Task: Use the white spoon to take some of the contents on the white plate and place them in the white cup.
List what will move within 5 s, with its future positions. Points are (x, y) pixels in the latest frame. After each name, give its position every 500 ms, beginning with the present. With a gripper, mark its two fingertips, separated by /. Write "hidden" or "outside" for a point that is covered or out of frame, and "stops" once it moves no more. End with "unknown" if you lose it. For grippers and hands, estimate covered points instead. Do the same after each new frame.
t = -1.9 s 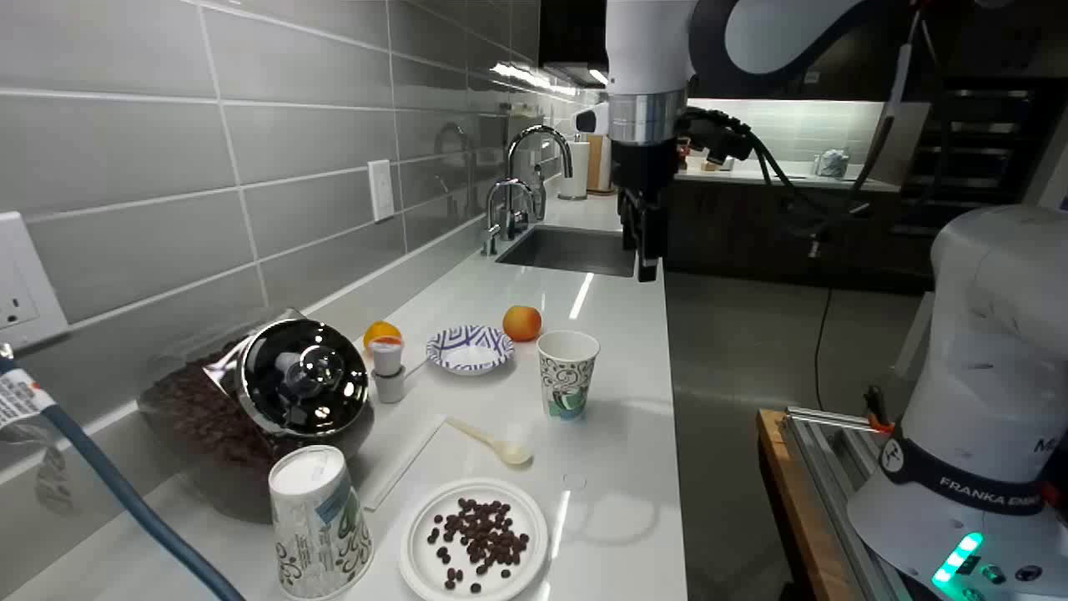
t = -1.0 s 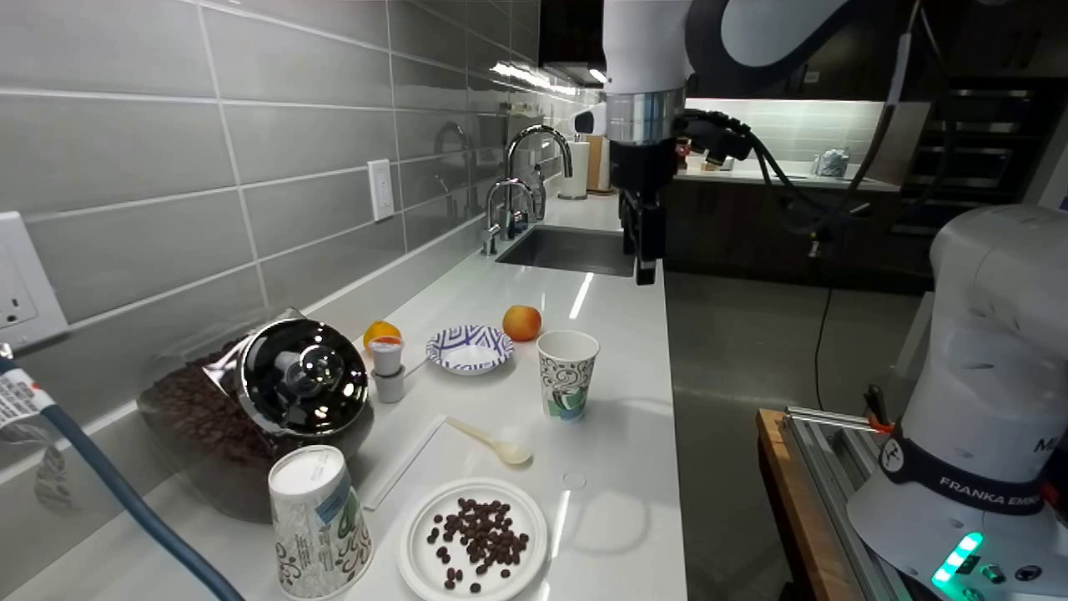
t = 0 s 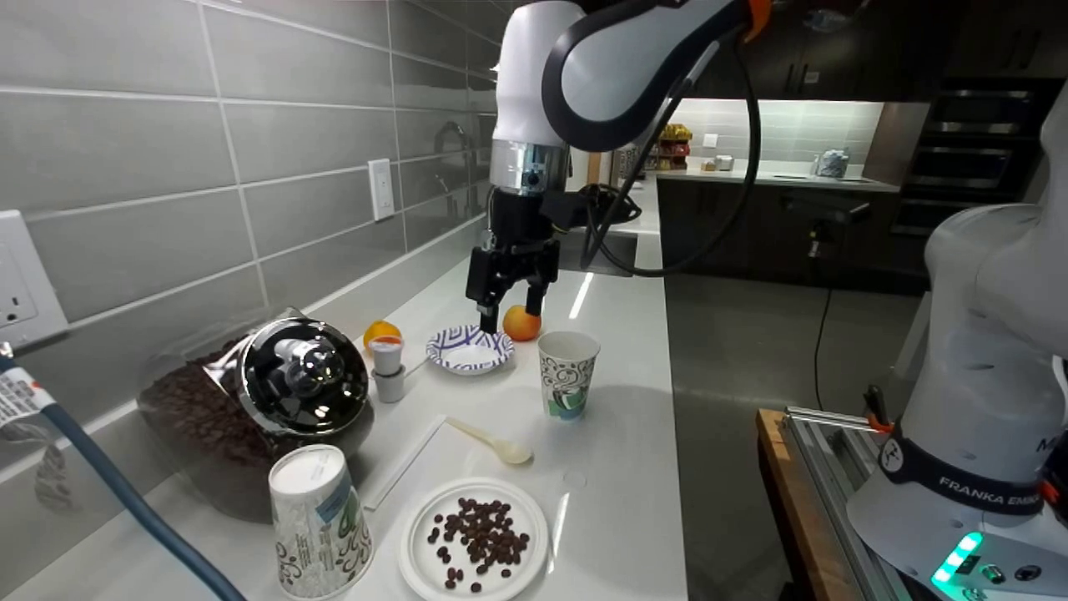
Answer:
gripper: (532, 314)/(490, 330) (532, 308)/(490, 324) (540, 334)/(498, 352) (526, 355)/(481, 372) (513, 379)/(469, 398) (505, 399)/(467, 419) (499, 419)/(472, 435) (498, 434)/(480, 446) (497, 435)/(490, 440) (495, 430)/(489, 435) (487, 431)/(479, 435)

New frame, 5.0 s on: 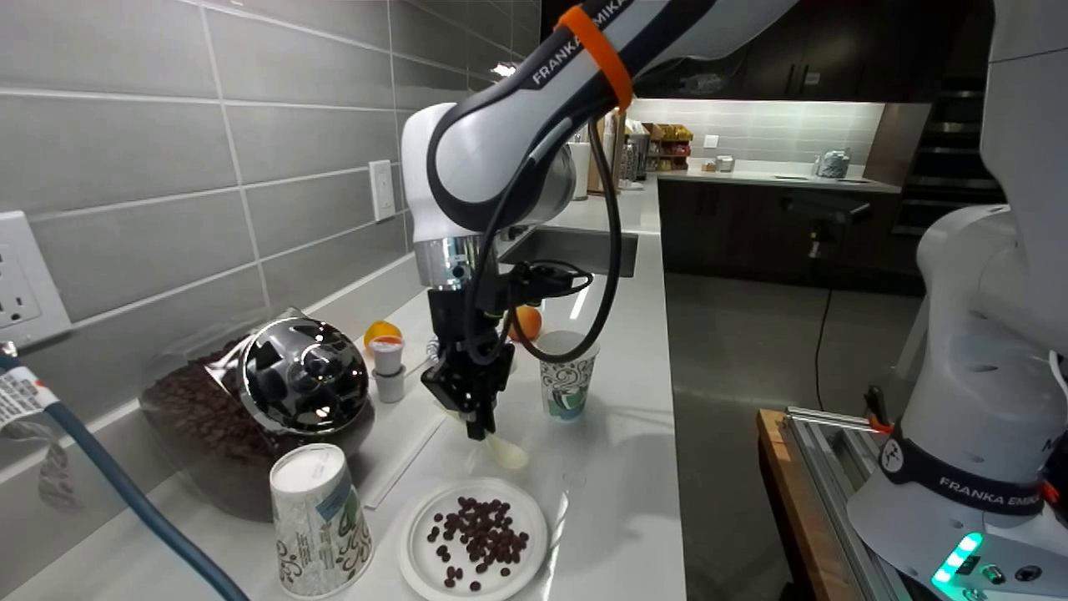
white plastic spoon: (491, 441) (483, 444) (457, 476) (431, 506) (414, 516) (420, 516) (436, 494) (439, 482) (431, 484) (422, 486) (411, 485)
gripper: (487, 431)/(479, 435) (482, 433)/(475, 438) (451, 463)/(442, 467) (425, 488)/(416, 493) (408, 495)/(398, 499) (412, 498)/(402, 501) (431, 479)/(422, 483) (444, 453)/(436, 458) (439, 476)/(435, 484) (431, 484)/(429, 492) (424, 484)/(421, 492)

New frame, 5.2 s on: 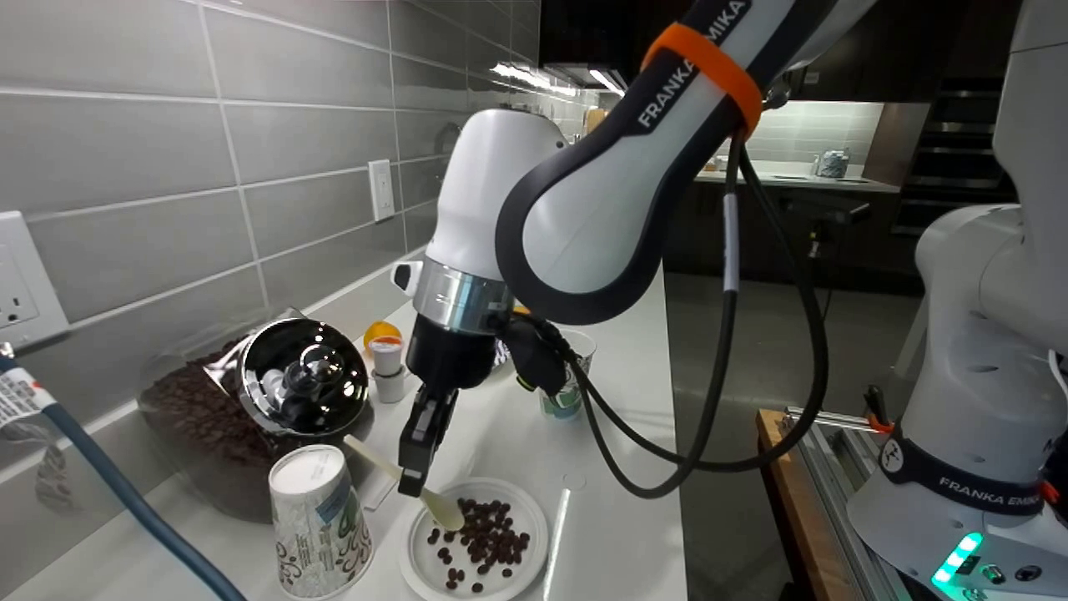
white plastic spoon: (407, 484) (395, 504) (401, 505) (414, 507) (429, 511) (443, 514) (459, 505) (456, 503) (453, 505) (462, 512) (477, 519)
white plate with coffee beans: (474, 541) (474, 541) (478, 542) (488, 543) (501, 544) (512, 544) (512, 544) (512, 544) (512, 544) (515, 546) (530, 549)
brown coffee bean: (484, 536) (484, 536) (488, 537) (498, 538) (511, 540) (522, 541) (522, 541) (522, 541) (522, 541) (525, 542) (540, 545)
gripper: (414, 481)/(411, 489) (398, 504)/(394, 513) (403, 505)/(399, 513) (415, 503)/(411, 512) (430, 512)/(427, 521) (447, 511)/(445, 519) (461, 502)/(459, 510) (459, 500)/(457, 508) (457, 504)/(455, 512) (459, 507)/(457, 516) (472, 512)/(471, 521)

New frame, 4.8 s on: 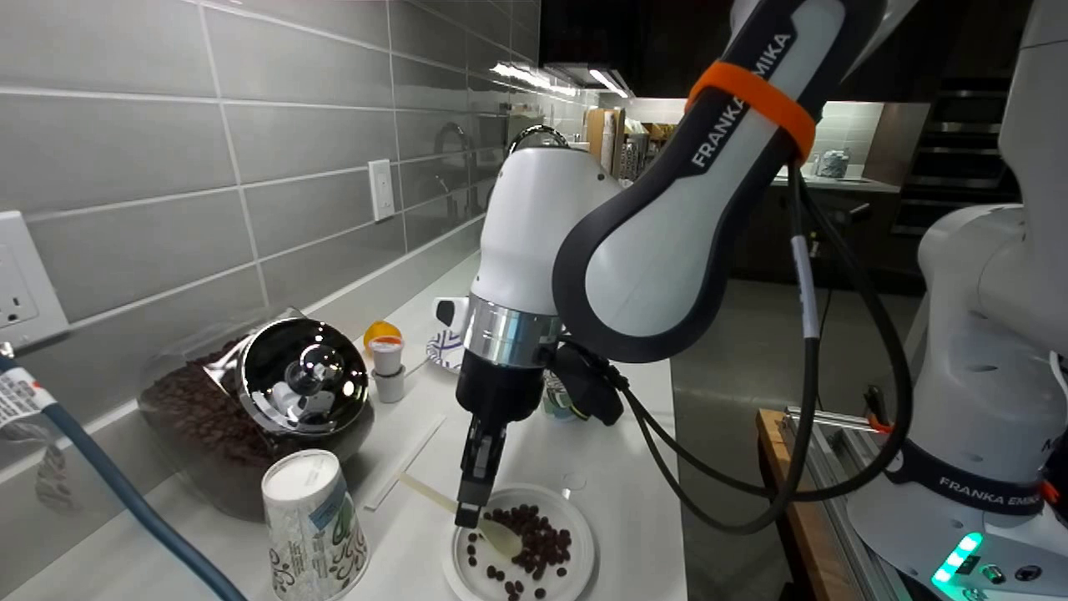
white plastic spoon: (467, 516) (491, 523) (514, 530) (524, 522) (532, 513) (513, 494) (493, 474) (479, 455) (473, 444) (467, 435) (460, 434)
white plate with coffee beans: (519, 548) (547, 550) (575, 552) (584, 544) (589, 534) (563, 518) (537, 501) (517, 484) (505, 472) (494, 462) (487, 461)
brown coffee bean: (529, 544) (557, 547) (585, 549) (594, 542) (599, 533) (572, 516) (546, 498) (525, 481) (514, 470) (504, 461) (498, 459)
gripper: (468, 513)/(466, 521) (484, 517)/(483, 526) (518, 524)/(517, 534) (534, 519)/(534, 528) (532, 507)/(531, 516) (514, 491)/(510, 499) (490, 468)/(485, 476) (474, 445)/(468, 451) (466, 424)/(459, 429) (465, 424)/(458, 429) (455, 421)/(448, 426)

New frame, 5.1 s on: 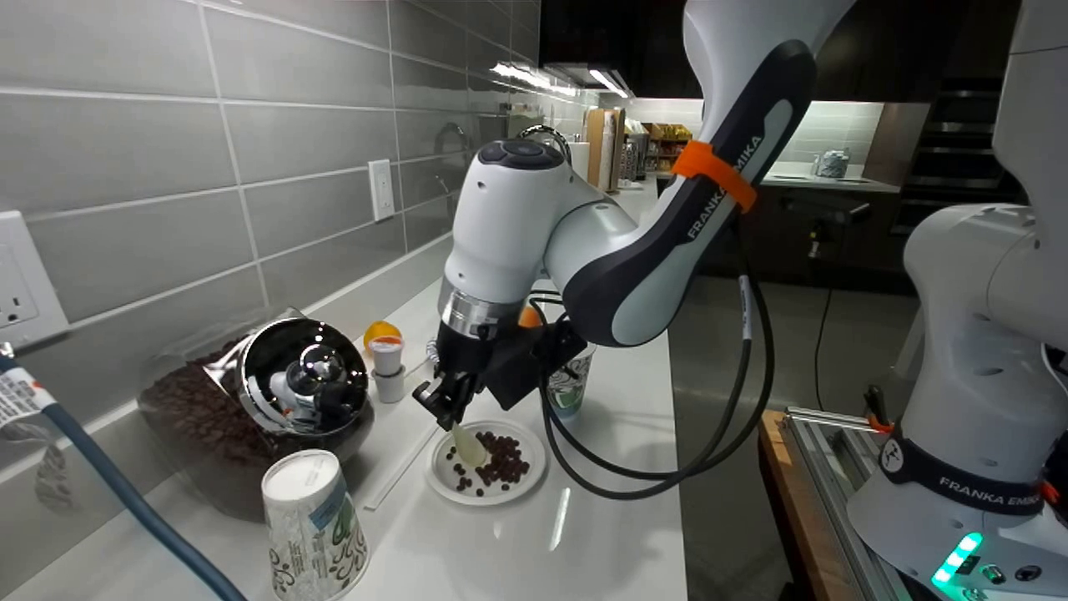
white plate with coffee beans: (486, 461) (486, 461) (486, 461) (487, 462) (487, 462) (487, 462) (487, 462) (490, 467) (491, 469) (493, 473) (500, 478)
brown coffee bean: (497, 459) (497, 459) (497, 459) (499, 461) (499, 461) (499, 461) (499, 461) (500, 466) (501, 469) (503, 473) (510, 478)
gripper: (452, 420)/(445, 425) (443, 419)/(436, 424) (444, 422)/(437, 427) (449, 426)/(442, 432) (452, 425)/(445, 431) (456, 425)/(450, 431) (459, 423)/(453, 428) (463, 429)/(456, 435) (463, 432)/(456, 438) (464, 435)/(458, 441) (469, 440)/(463, 446)

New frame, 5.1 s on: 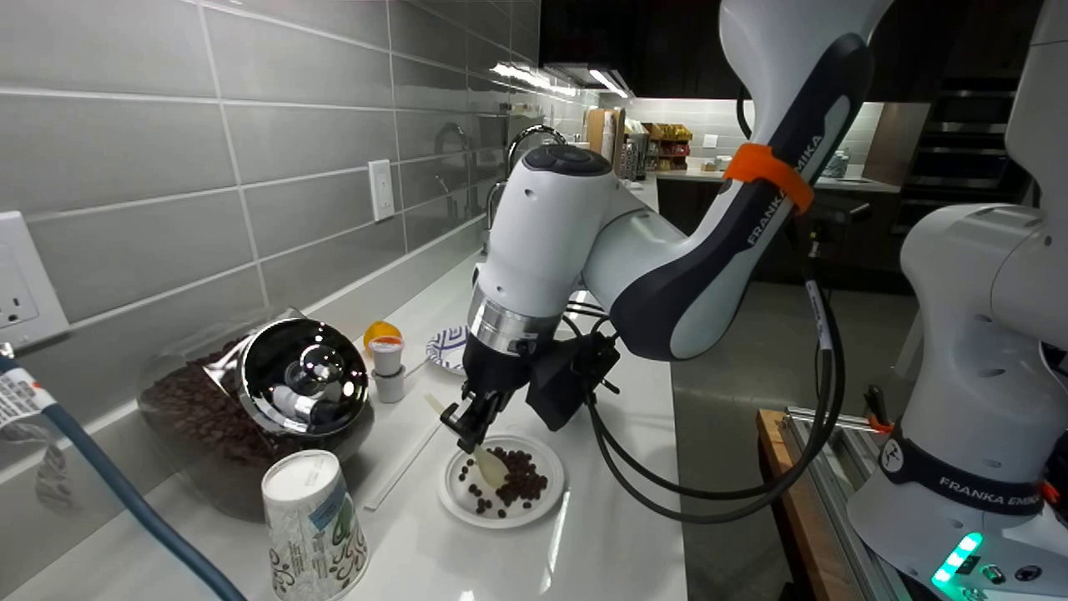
white plastic spoon: (472, 446) (479, 452) (484, 449) (488, 452) (521, 422) (550, 365) (562, 321) (552, 302) (549, 303) (560, 295) (569, 290)
brown coffee bean: (512, 479) (519, 481) (519, 481) (525, 480) (556, 446) (582, 383) (592, 338) (575, 322) (567, 328) (569, 324) hidden
gripper: (472, 441)/(465, 447) (479, 443)/(473, 450) (481, 438)/(475, 445) (485, 446)/(479, 452) (515, 414)/(509, 420) (549, 354)/(543, 360) (567, 310)/(561, 314) (551, 293)/(543, 296) (548, 299)/(540, 303) (560, 282)/(552, 285) (557, 276)/(549, 280)

